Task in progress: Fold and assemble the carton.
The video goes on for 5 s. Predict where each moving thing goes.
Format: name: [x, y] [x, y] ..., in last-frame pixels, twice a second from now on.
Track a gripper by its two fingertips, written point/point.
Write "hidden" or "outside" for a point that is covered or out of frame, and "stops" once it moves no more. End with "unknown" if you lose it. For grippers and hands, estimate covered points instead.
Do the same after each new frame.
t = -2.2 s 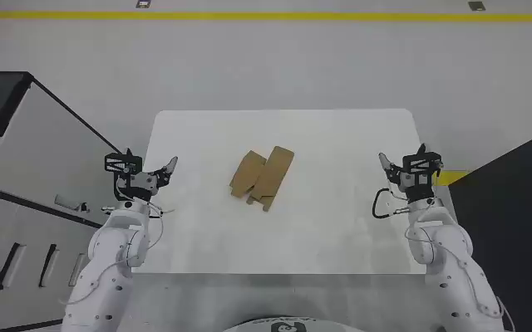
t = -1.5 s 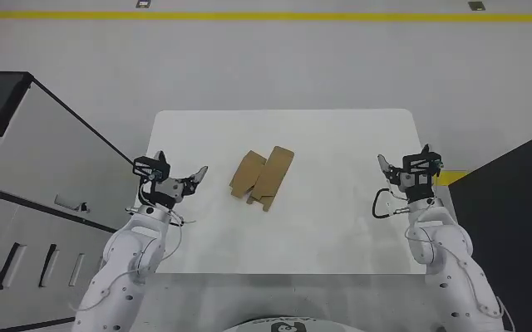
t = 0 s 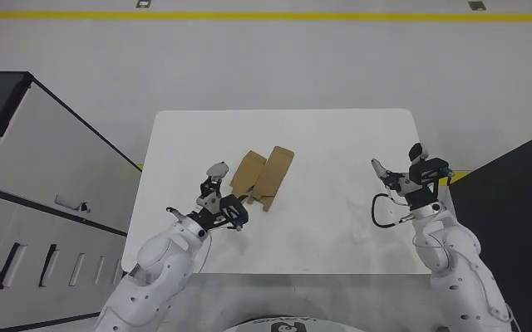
brown cardboard carton: [263, 177] [263, 177] [263, 177] [263, 177] [263, 177] [263, 177] [263, 177] [263, 175] [266, 167] [268, 160] [271, 158]
left gripper: [224, 164]/[247, 196] [231, 170]/[247, 201] [239, 175]/[248, 205] [242, 178]/[247, 208] [239, 178]/[244, 207] [239, 180]/[244, 203] [241, 183]/[245, 197] [239, 184]/[242, 191] [239, 177]/[241, 182] [238, 169]/[240, 173] [240, 164]/[241, 168]
right gripper: [416, 145]/[372, 160] [410, 147]/[368, 163] [404, 148]/[364, 167] [399, 150]/[361, 169] [396, 150]/[359, 171] [396, 150]/[359, 171] [396, 150]/[359, 171] [396, 150]/[359, 171] [396, 150]/[359, 171] [394, 151]/[358, 172] [383, 153]/[356, 179]

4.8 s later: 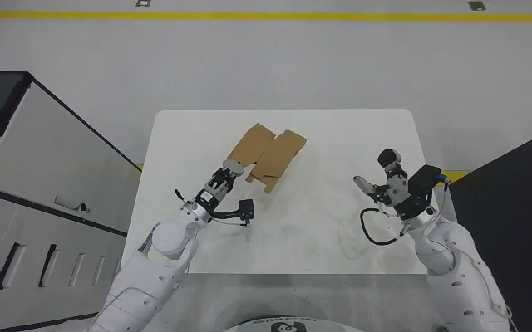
brown cardboard carton: [268, 155] [276, 162] [286, 174] [291, 195] [297, 210] [298, 218] [299, 221] stops
left gripper: [237, 163]/[239, 167] [244, 165]/[245, 169] [250, 173]/[251, 177] [256, 189]/[256, 192] [261, 199]/[261, 201] [262, 204]/[263, 206] [263, 206]/[264, 208] [264, 206]/[265, 208] stops
right gripper: [386, 152]/[355, 177] [380, 154]/[357, 182] [363, 164]/[352, 192] [347, 172]/[344, 197] [334, 180]/[339, 198] [324, 187]/[331, 199] [316, 194]/[324, 201] [313, 197]/[319, 204] [313, 200]/[315, 206] [313, 202]/[312, 207] [312, 205]/[309, 210]

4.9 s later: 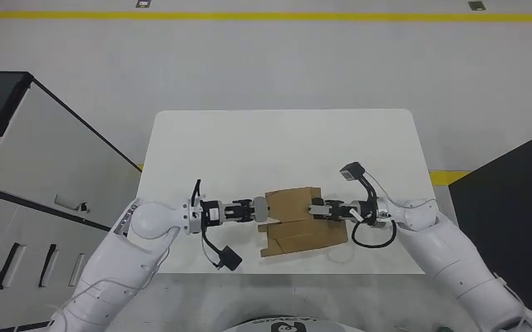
brown cardboard carton: [301, 223] [299, 225] [297, 227] [292, 227] [295, 227] [296, 224] [297, 221] [303, 212] [313, 198] [318, 193] [316, 190]
left gripper: [267, 208]/[268, 210] [266, 211]/[267, 212] [266, 213]/[267, 215] [265, 213]/[265, 215] [266, 214]/[267, 215] [267, 212]/[269, 214] [269, 211]/[271, 212] [263, 203]/[267, 203] [254, 195]/[258, 195] [257, 188]/[261, 188] [260, 191]/[263, 191]
right gripper: [312, 204]/[309, 209] [311, 207]/[307, 212] [310, 210]/[306, 215] [307, 211]/[307, 215] [307, 210]/[304, 214] [307, 209]/[303, 212] [307, 209]/[302, 211] [311, 203]/[308, 203] [325, 191]/[323, 190] [334, 186]/[333, 183] [331, 184]/[330, 181]

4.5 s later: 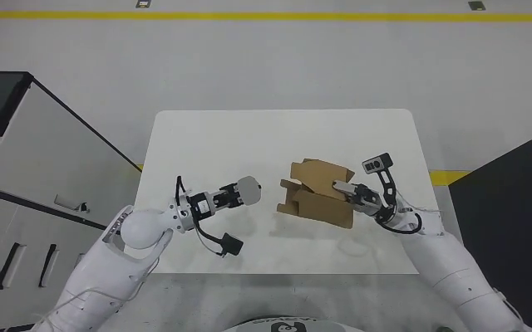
brown cardboard carton: [318, 193] [316, 190] [314, 187] [312, 184] [307, 185] [303, 185] [301, 187] [300, 189] [303, 193] [307, 190] [310, 187]
left gripper: [257, 188]/[261, 188] [260, 191]/[263, 191] [262, 193]/[265, 193] [265, 196]/[268, 196] [265, 196]/[268, 197] [265, 197]/[268, 198] [265, 196]/[267, 197] [264, 195]/[266, 196] [263, 188]/[266, 188] [256, 178]/[260, 177] [262, 191]/[266, 190]
right gripper: [334, 186]/[333, 183] [331, 184]/[330, 181] [328, 181]/[327, 179] [325, 179]/[323, 177] [322, 181]/[320, 179] [318, 183]/[317, 181] [316, 186]/[314, 184] [313, 189]/[311, 188] [314, 190]/[312, 188] [316, 187]/[314, 184] [317, 181]/[315, 179]

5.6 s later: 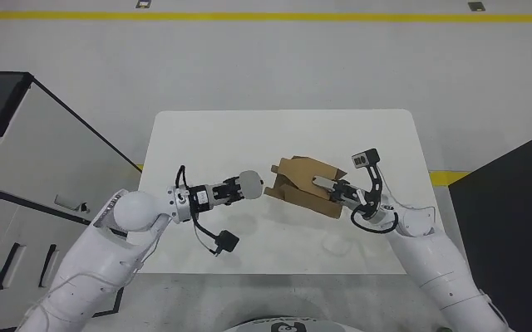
left gripper: [260, 184]/[263, 183] [259, 179]/[252, 205] [266, 177]/[258, 223] [271, 174]/[266, 228] [268, 170]/[268, 225] [277, 181]/[278, 219] [284, 196]/[284, 216] [292, 203]/[292, 221] [298, 203]/[296, 222] [280, 183]/[281, 203] [272, 181]/[273, 192]
right gripper: [314, 182]/[313, 179] [316, 179]/[315, 177] [318, 179]/[316, 176] [313, 184]/[311, 181] [312, 181]/[310, 178] [309, 179]/[308, 177] [308, 176]/[307, 173] [305, 178]/[303, 176] [303, 180]/[301, 178] [312, 178]/[310, 176] [317, 183]/[315, 181]

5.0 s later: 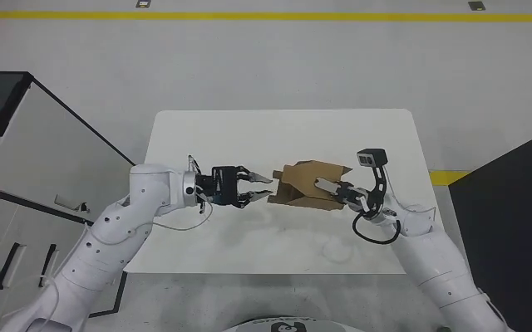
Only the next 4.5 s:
brown cardboard carton: [311, 185] [308, 190] [304, 194] [301, 198] [298, 203] [295, 207] [292, 211] [291, 217] stops
left gripper: [272, 181]/[273, 192] [273, 183]/[274, 191] [275, 184]/[275, 191] [277, 186]/[277, 190] [278, 186]/[278, 190] [280, 186]/[279, 191] [282, 187]/[280, 191] [287, 192]/[286, 195] [288, 192]/[288, 195] [293, 193]/[292, 196]
right gripper: [317, 183]/[315, 181] [313, 188]/[311, 186] [310, 192]/[308, 190] [306, 197]/[304, 195] [302, 203]/[300, 202] [299, 210]/[296, 209] [295, 217]/[293, 216] [292, 224]/[289, 224] stops

